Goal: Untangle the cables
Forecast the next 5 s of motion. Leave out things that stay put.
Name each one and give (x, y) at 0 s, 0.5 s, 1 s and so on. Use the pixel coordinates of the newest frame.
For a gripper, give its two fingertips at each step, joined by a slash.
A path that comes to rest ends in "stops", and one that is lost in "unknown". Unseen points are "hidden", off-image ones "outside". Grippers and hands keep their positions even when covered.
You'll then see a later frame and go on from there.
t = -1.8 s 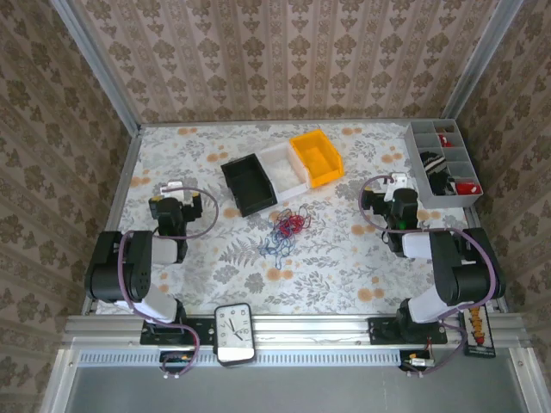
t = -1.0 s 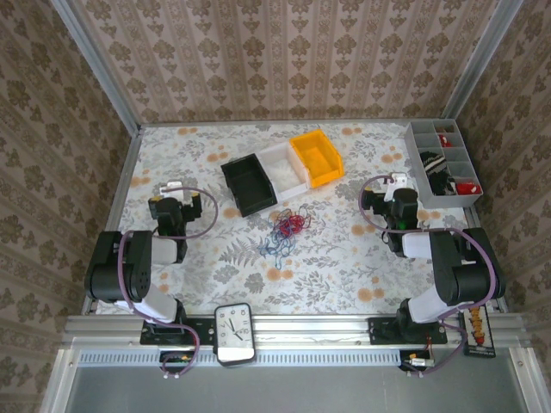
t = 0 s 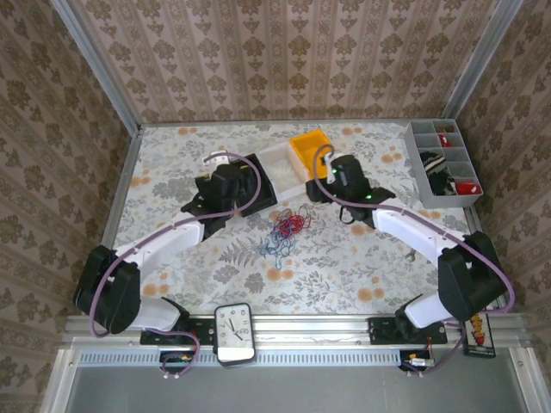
short black cable: (291, 223) (291, 223) (291, 223) (291, 223) (292, 222) (302, 220) (323, 217) (333, 215) (373, 206) (422, 196) (366, 167)
long black cable: (287, 225) (287, 225) (287, 225) (287, 225) (287, 224) (292, 222) (302, 220) (298, 223) (287, 223) (275, 221) (272, 226)
red cable: (292, 225) (292, 225) (292, 225) (293, 224) (293, 222) (298, 220) (306, 217) (305, 222) (294, 222) (281, 219) (278, 226)
blue cable: (279, 243) (279, 243) (279, 243) (279, 243) (279, 244) (281, 241) (297, 239) (294, 245) (284, 245) (272, 243) (271, 248)
robot's left gripper: (209, 176)/(241, 169) (226, 200)/(256, 193) (236, 209)/(267, 212) (255, 217)/(282, 228) (274, 218)/(294, 228) (287, 223)/(287, 223) (301, 214)/(302, 215) (290, 226)/(291, 226) (266, 226)/(277, 230) (264, 225)/(265, 226) (260, 231)/(264, 232)
robot's right gripper: (312, 184)/(332, 180) (295, 214)/(311, 212) (294, 214)/(301, 213) (301, 210)/(301, 210) (304, 212)/(304, 212) (326, 207)/(326, 207) (371, 199)/(371, 200) (380, 201)/(380, 201) (433, 185)/(433, 185) (465, 171)/(466, 171) (430, 147)/(431, 148)

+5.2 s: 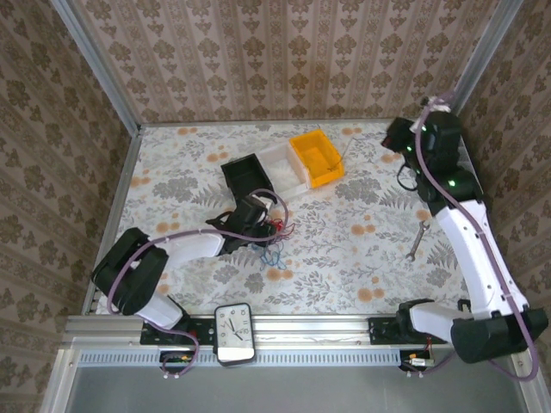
short black cable: (343, 155) (312, 140) (314, 136) (317, 146) (319, 154) stops
robot's left gripper: (261, 227)/(271, 231) (228, 202)/(247, 199) (188, 225)/(204, 215) (189, 226)/(206, 215) (192, 223)/(210, 214) (200, 219)/(218, 211) (205, 214)/(223, 207) (207, 212)/(225, 205) (212, 211)/(230, 204) (231, 212)/(249, 209) (251, 223)/(263, 224)
robot's right gripper: (395, 123)/(395, 123) (325, 80)/(325, 80) (320, 85)/(320, 85) (339, 106)/(340, 106) (328, 119)/(328, 119) (321, 140)/(321, 140) (316, 149)/(316, 149) (314, 150)/(318, 151) (316, 137)/(331, 142) (310, 176)/(325, 179) (288, 217)/(302, 215)

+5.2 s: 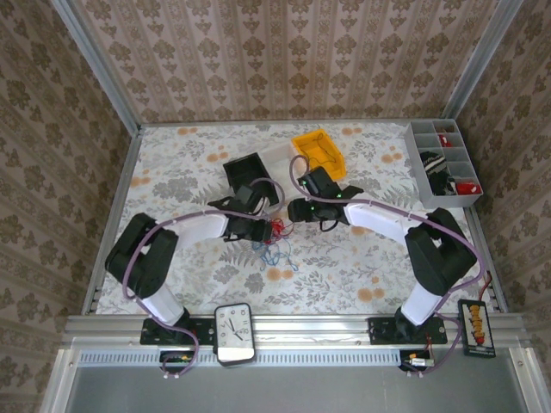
long black cable: (269, 229) (282, 229) (290, 230) (291, 229) (294, 228) (305, 223) (321, 216) (336, 212) (348, 212) (396, 217) (402, 199)
red cable: (275, 230) (286, 234) (294, 237) (295, 237) (297, 236) (297, 233) (291, 229) (280, 225) (266, 224) (247, 224) (256, 222)
blue cable: (272, 250) (276, 251) (278, 252) (278, 252) (278, 252) (278, 251) (277, 248) (271, 245) (261, 245) (243, 246) (244, 245)
robot's left gripper: (257, 233)/(267, 234) (282, 225)/(294, 236) (257, 209)/(273, 215) (271, 224)/(285, 231) (277, 227)/(286, 231) (278, 227)/(280, 227) (272, 224)/(273, 224) (261, 223)/(263, 223) (242, 225)/(245, 225) (212, 230)/(220, 227) (251, 228)/(251, 228)
robot's right gripper: (293, 212)/(307, 211) (325, 200)/(340, 204) (306, 211)/(317, 212) (301, 217)/(308, 218) (303, 222)/(304, 222) (354, 216)/(355, 216) (384, 206)/(384, 206) (435, 200)/(436, 201) (460, 202)/(460, 202) (480, 204)/(480, 204) (419, 175)/(419, 175)

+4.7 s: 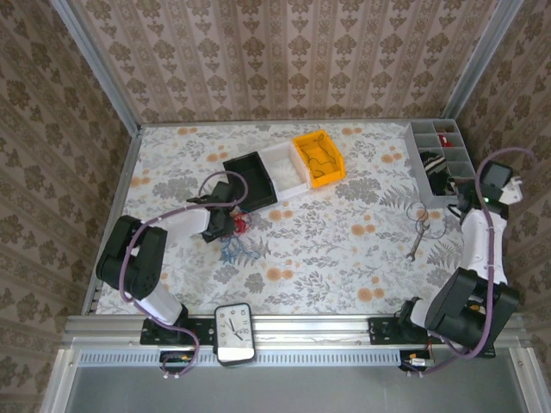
long black cable: (426, 219) (386, 186) (337, 150) (317, 131) (329, 119) (330, 133) (323, 152) (321, 158) stops
red cable: (238, 224) (267, 221) (278, 219) stops
blue cable: (235, 247) (250, 244) (256, 243) stops
robot's left gripper: (216, 230)/(220, 229) (257, 222)/(258, 223) (258, 215)/(259, 215) (255, 216)/(256, 216) (252, 216)/(253, 216) (252, 216)/(253, 216) (253, 216)/(254, 216) (254, 215)/(255, 215) (254, 215)/(254, 215) (254, 214)/(255, 214) (265, 218)/(266, 219)
robot's right gripper: (471, 196)/(472, 197) (409, 148)/(410, 148) (366, 60)/(367, 60) (347, 69)/(347, 69) (359, 22)/(359, 22) (345, 59)/(345, 59) (334, 110)/(335, 110) (328, 141)/(329, 141) (323, 151)/(323, 151) (321, 144)/(336, 147) (321, 171)/(335, 173)

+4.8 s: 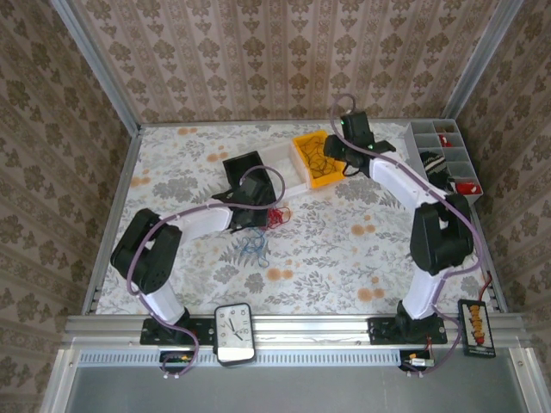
red cable: (275, 217) (279, 219) (282, 222) (281, 222) (280, 221) (280, 220) (280, 220) (282, 220) (286, 221) (292, 218) (301, 217)
robot's left gripper: (257, 217)/(258, 217) (258, 218)/(271, 220) (256, 223)/(268, 224) (263, 238)/(274, 241) (264, 236)/(274, 239) (267, 236)/(267, 236) (266, 236)/(267, 236) (266, 235)/(267, 235) (266, 235)/(266, 235) (258, 229)/(259, 229) (257, 228)/(257, 228)
robot's right gripper: (329, 146)/(344, 149) (297, 205)/(310, 204) (298, 220)/(309, 219) (295, 219)/(305, 218) (300, 220)/(309, 218) (289, 213)/(300, 211) (287, 210)/(299, 208) (291, 216)/(303, 214) (302, 220)/(315, 219) (329, 218)/(338, 219) (334, 220)/(345, 222)

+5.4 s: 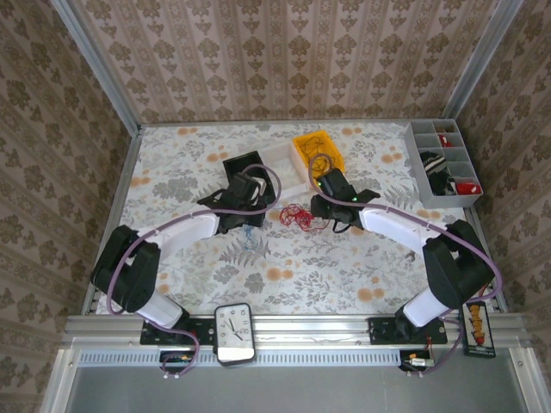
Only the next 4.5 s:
red cable: (301, 218) (311, 219) (321, 221) (323, 223) (320, 225) (320, 227) (343, 224) stops
blue cable: (250, 235) (248, 224) (247, 214) (242, 208) (235, 206) (227, 203) (166, 207) (161, 202) (202, 194) (237, 188)
robot's left gripper: (258, 212)/(259, 212) (258, 211)/(258, 211) (229, 198)/(230, 198) (195, 197)/(196, 197) (213, 201)/(214, 201) (165, 182)/(166, 182) (101, 198)/(101, 197) (138, 176)/(139, 176) (207, 149)/(207, 149) (238, 158)/(239, 158)
robot's right gripper: (317, 206)/(331, 206) (294, 208)/(308, 207) (322, 216)/(335, 219) (346, 215)/(359, 221) (294, 200)/(308, 199) (312, 217)/(326, 219) (341, 215)/(352, 224) (338, 212)/(350, 220) (305, 189)/(319, 191) (252, 191)/(261, 186)

